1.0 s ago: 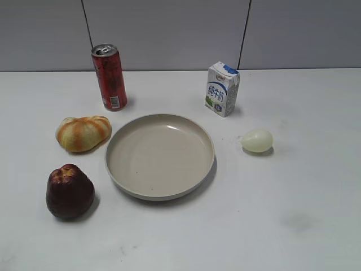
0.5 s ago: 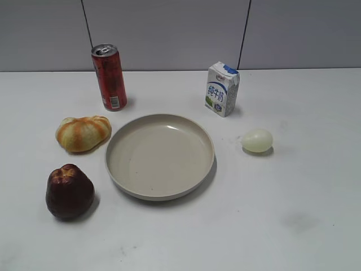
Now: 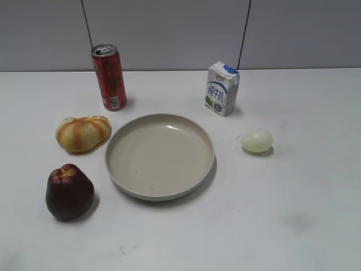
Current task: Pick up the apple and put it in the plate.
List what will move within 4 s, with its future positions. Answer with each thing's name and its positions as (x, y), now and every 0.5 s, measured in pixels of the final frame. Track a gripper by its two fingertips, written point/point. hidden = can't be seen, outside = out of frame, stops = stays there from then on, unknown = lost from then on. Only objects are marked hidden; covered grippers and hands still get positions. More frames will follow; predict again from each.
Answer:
dark red apple: (70, 191) (70, 191) (70, 191) (92, 153) (115, 114) (146, 135) (156, 146) stops
robot's left gripper: outside outside/(26, 143) (56, 170)/(87, 187) (65, 186)/(91, 201) (102, 106)/(130, 111) (147, 138)/(173, 145) (152, 129)/(180, 141) (58, 83)/(90, 100) outside

